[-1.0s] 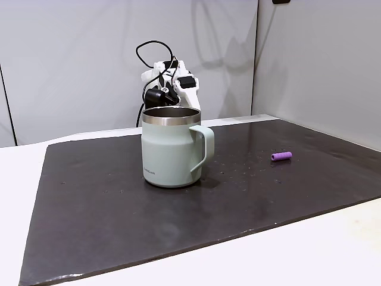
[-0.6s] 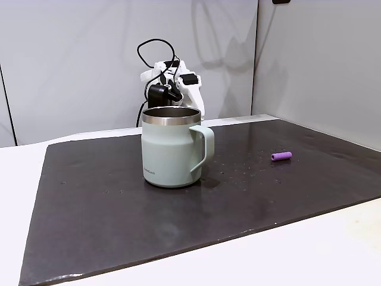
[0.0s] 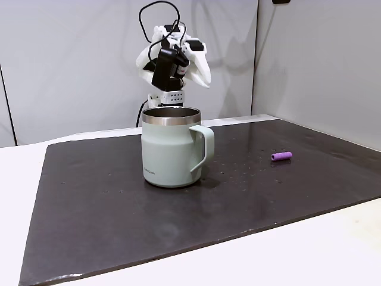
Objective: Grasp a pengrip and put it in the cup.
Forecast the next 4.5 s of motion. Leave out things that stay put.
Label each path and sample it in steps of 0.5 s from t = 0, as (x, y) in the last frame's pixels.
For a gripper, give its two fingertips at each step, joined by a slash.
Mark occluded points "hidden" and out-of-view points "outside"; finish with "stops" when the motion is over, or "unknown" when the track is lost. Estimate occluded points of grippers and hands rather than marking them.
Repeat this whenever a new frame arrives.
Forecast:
purple pen grip: (282, 156) (282, 156) (282, 156) (282, 156) (281, 156) (279, 146) (282, 104) (252, 66) (180, 74) (163, 94)
white robot gripper: (210, 83)/(208, 88) (236, 56)/(230, 63) (270, 82)/(255, 91) (286, 124)/(269, 125) (289, 153)/(273, 149) (281, 148)/(275, 145) (285, 105)/(279, 104) (253, 67)/(249, 66) (178, 71)/(180, 72) (157, 73)/(166, 82)

